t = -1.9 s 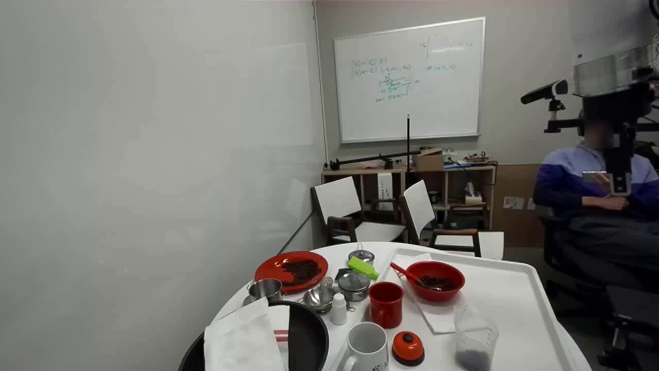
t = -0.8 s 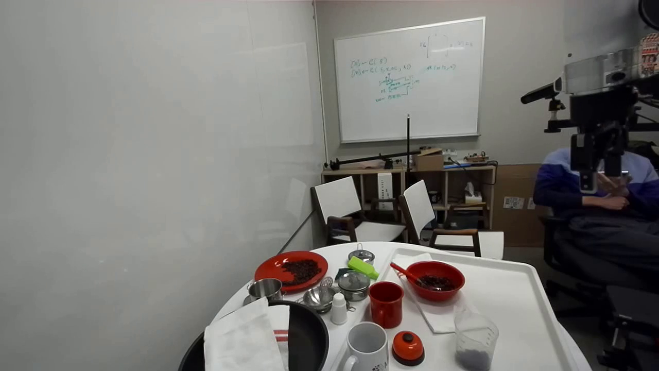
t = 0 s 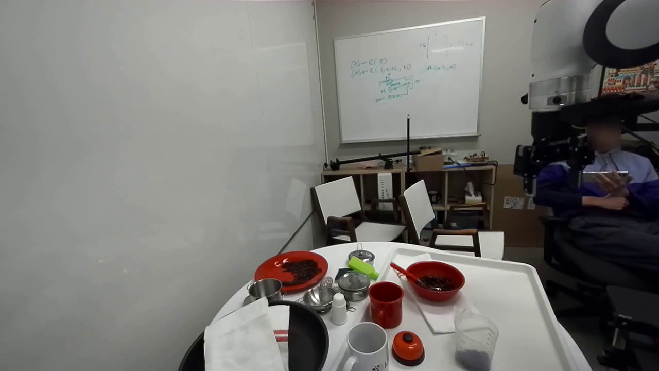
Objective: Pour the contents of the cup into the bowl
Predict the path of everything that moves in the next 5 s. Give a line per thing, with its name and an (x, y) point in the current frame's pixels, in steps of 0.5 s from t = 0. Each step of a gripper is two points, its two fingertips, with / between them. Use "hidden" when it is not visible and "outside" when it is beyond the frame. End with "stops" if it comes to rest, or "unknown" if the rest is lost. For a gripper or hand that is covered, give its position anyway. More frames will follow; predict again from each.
gripper: (570, 187)/(531, 195) (537, 204)/(502, 210) (516, 219)/(482, 226) (501, 235)/(468, 243) (484, 251)/(452, 257) (476, 272)/(445, 278) (473, 291)/(442, 297) (476, 311)/(444, 319) (473, 322)/(453, 327) (465, 326)/(462, 326) (465, 325)/(462, 326)

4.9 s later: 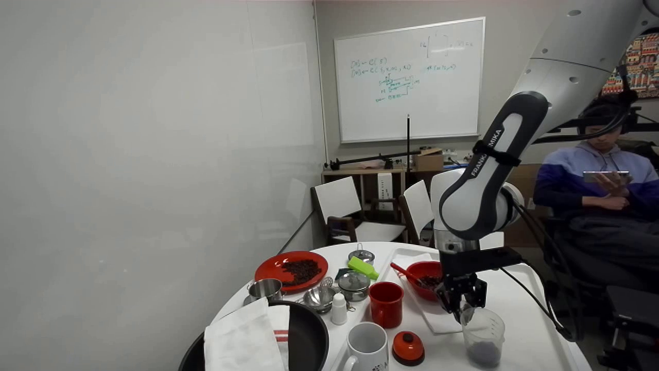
clear plastic measuring cup: (482, 335) (477, 338) (478, 336) (471, 332) (472, 333) (472, 332) (472, 331) (466, 290) (464, 254) (458, 238) (446, 232)
gripper: (465, 325)/(462, 326) (470, 323)/(456, 326) (466, 322)/(458, 323) (463, 317)/(457, 319) (472, 311)/(447, 316) (464, 310)/(450, 313) (460, 308)/(451, 309) (456, 272)/(447, 272) (458, 231)/(450, 232) (452, 220)/(444, 222) (442, 215)/(433, 216)

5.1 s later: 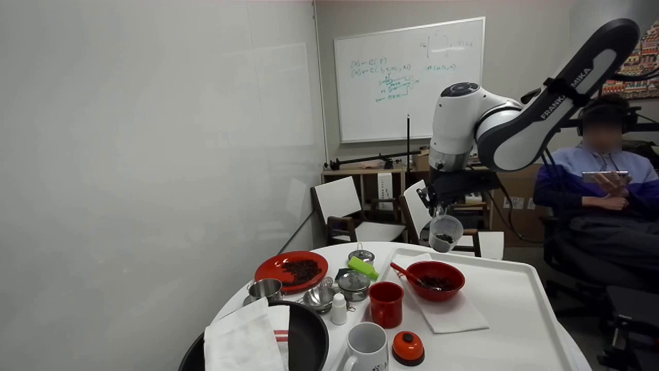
clear plastic measuring cup: (445, 232) (442, 224) (442, 218) (442, 212) (444, 210) (444, 209) (441, 205) (440, 201) (440, 200) (443, 211) (443, 237)
gripper: (441, 215)/(432, 216) (441, 207)/(432, 208) (442, 208)/(433, 209) (441, 207)/(432, 208) (442, 206)/(432, 207) (443, 205)/(434, 206) (440, 197)/(430, 198) (436, 193)/(427, 194) (437, 192)/(428, 193) (441, 207)/(432, 208) (449, 225)/(439, 226)

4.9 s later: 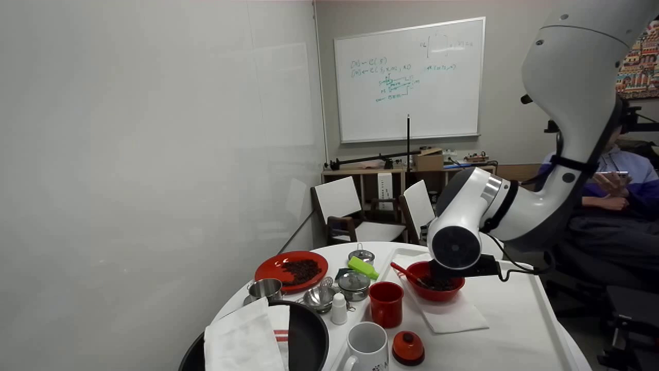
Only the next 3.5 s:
clear plastic measuring cup: (443, 236) (442, 246) (459, 264) (478, 282) (496, 301) (504, 300) (511, 310) (513, 328)
gripper: (449, 223)/(439, 225) (442, 225)/(432, 226) (446, 230)/(436, 231) (463, 261)/(452, 264) (477, 277)/(468, 281) (485, 272)/(477, 275) (491, 289)/(483, 292) (493, 304)/(485, 307)

